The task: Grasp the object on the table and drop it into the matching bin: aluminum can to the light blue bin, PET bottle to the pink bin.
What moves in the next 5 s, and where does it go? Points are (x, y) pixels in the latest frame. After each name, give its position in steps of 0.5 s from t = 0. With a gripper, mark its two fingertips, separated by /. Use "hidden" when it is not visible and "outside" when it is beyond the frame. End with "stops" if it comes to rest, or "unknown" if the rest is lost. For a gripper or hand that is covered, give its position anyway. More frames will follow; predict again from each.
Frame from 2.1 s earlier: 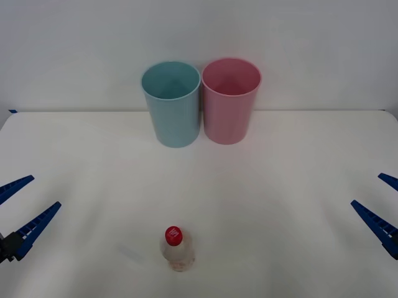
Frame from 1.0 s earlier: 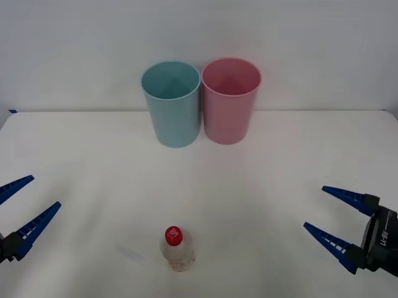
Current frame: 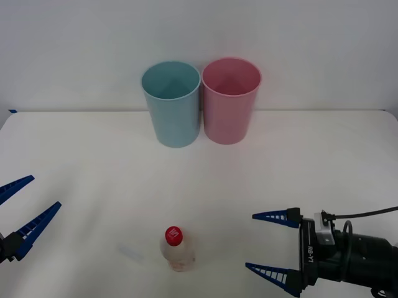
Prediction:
PET bottle with red cap: (178, 250) (178, 250) (178, 250) (178, 250) (178, 250) (177, 249) (190, 229) (205, 208) (224, 174) (241, 120) (258, 77)
robot's right gripper: (249, 264)/(255, 220) (223, 277)/(227, 230) (196, 278)/(204, 230) (173, 279)/(184, 231) (163, 275)/(175, 230) (167, 254)/(170, 243) (171, 247)/(174, 236) (189, 219)/(193, 208) (211, 178)/(215, 168) (229, 126)/(233, 117) (239, 66)/(245, 58)

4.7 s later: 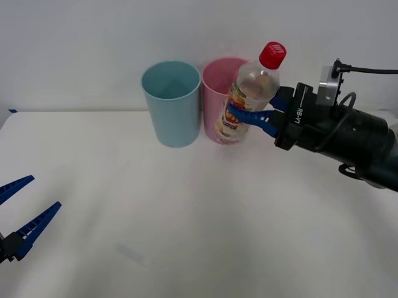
PET bottle with red cap: (249, 94) (266, 62) (275, 41) (261, 38) (236, 38) (234, 39) (231, 90) (228, 97) (230, 97) stops
robot's right gripper: (233, 99)/(237, 90) (249, 54)/(256, 47) (266, 37)/(273, 31) (244, 38)/(250, 32) (221, 37)/(227, 32) (222, 36)/(231, 27) (219, 42)/(245, 18) (218, 58)/(242, 28) (256, 115)/(276, 75) (299, 178)/(315, 131) (324, 212)/(344, 166)

